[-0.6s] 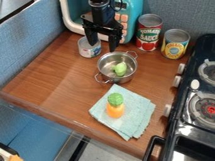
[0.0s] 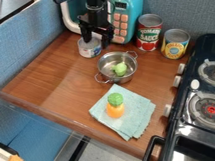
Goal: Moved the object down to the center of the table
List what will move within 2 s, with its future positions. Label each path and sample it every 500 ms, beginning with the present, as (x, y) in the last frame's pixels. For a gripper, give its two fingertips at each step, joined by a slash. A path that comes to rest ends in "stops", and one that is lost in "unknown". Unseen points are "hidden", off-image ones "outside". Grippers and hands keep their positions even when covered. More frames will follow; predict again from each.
small white tin can: (89, 47) (88, 47) (87, 46) (78, 54) (70, 62)
black robot gripper: (87, 42)/(104, 48) (85, 43)/(101, 49) (83, 44)/(98, 50) (67, 56)/(84, 62) (50, 68)/(70, 74)

